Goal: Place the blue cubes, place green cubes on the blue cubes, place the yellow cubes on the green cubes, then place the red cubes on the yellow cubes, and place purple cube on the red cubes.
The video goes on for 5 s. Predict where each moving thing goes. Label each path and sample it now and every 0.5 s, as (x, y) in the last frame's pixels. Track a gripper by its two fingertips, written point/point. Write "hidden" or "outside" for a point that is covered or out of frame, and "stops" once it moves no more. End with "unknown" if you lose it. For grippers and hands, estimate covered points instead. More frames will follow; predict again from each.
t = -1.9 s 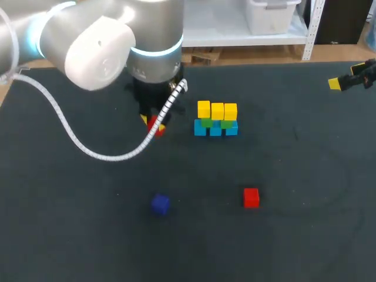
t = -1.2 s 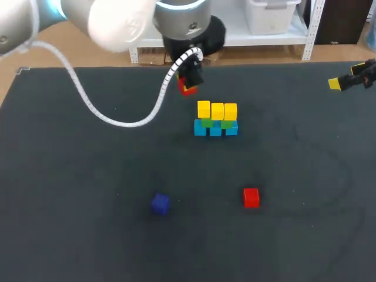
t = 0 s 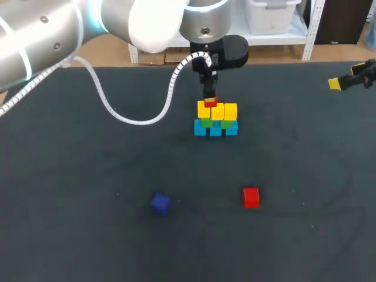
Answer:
left gripper: (210, 102)/(210, 90) (210, 102)/(210, 91) (210, 102)/(210, 90) (210, 104)/(210, 88) (211, 106)/(210, 82) (207, 96)/(200, 72) (185, 86)/(163, 63) (160, 102)/(135, 80) (138, 114)/(109, 94) (132, 111)/(98, 96) (132, 111)/(96, 96)

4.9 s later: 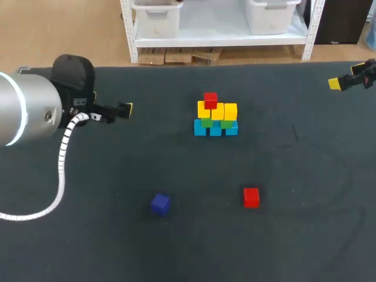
right gripper: (330, 85)/(351, 70) (330, 85)/(351, 70) (318, 119)/(332, 97) (303, 162)/(309, 131) (288, 205)/(285, 164) (269, 220)/(261, 179) (257, 227)/(247, 186) (255, 219)/(248, 181) (253, 214)/(247, 180) (250, 214)/(245, 184) (252, 203)/(248, 183)

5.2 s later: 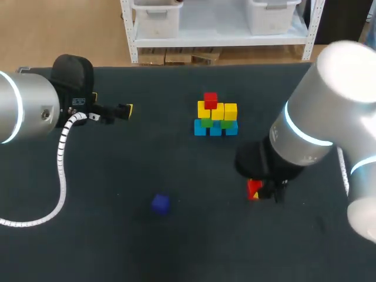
red cube: (255, 190) (253, 146) (241, 129) (234, 117) (231, 107) (228, 99) (228, 97) (228, 98) (226, 100) stops
right gripper: (254, 197)/(249, 180) (252, 152)/(249, 135) (242, 136)/(237, 119) (234, 123)/(230, 107) (232, 112)/(227, 97) (231, 104)/(226, 89) (231, 101)/(226, 87) (231, 102)/(226, 88) (229, 105)/(225, 90) (227, 106)/(224, 92) (227, 107)/(223, 93)

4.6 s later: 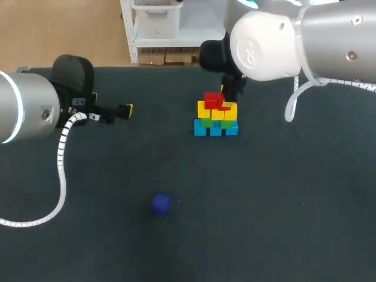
right gripper: (227, 106)/(223, 92) (227, 107)/(223, 93) (227, 108)/(223, 93) (228, 112)/(223, 89) (230, 115)/(223, 85) (227, 112)/(223, 88) (228, 112)/(223, 88) (242, 105)/(239, 78) (258, 96)/(258, 66) (282, 80)/(291, 51) (305, 74)/(321, 47)

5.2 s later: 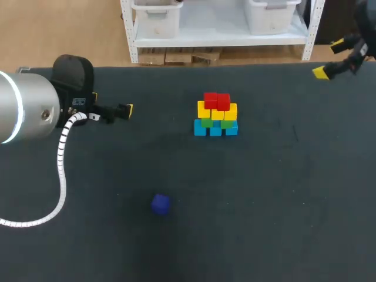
left gripper: (132, 111)/(96, 97) (132, 111)/(96, 97) (132, 111)/(96, 97) (132, 111)/(96, 97) (160, 134)/(127, 114) (167, 185)/(145, 156) (160, 200)/(149, 169) (167, 206)/(155, 175) (176, 214)/(150, 185) (178, 215)/(145, 190) (174, 213)/(141, 193)
right gripper: (314, 74)/(332, 48) (328, 85)/(347, 63) stops

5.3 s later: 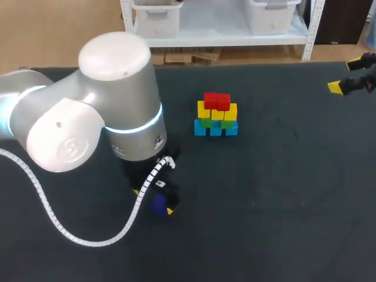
purple cube: (160, 204) (156, 201) (152, 171) (138, 137) (141, 100) (163, 77) (176, 68) (194, 68) (203, 73) (210, 79) (218, 85)
left gripper: (170, 214)/(139, 196) (159, 207)/(146, 198) (154, 178)/(142, 168) (140, 145)/(129, 132) (141, 107)/(135, 93) (162, 83)/(159, 69) (175, 73)/(173, 60) (191, 74)/(191, 61) (201, 78)/(201, 65) (208, 84)/(209, 71) (216, 89)/(216, 76)

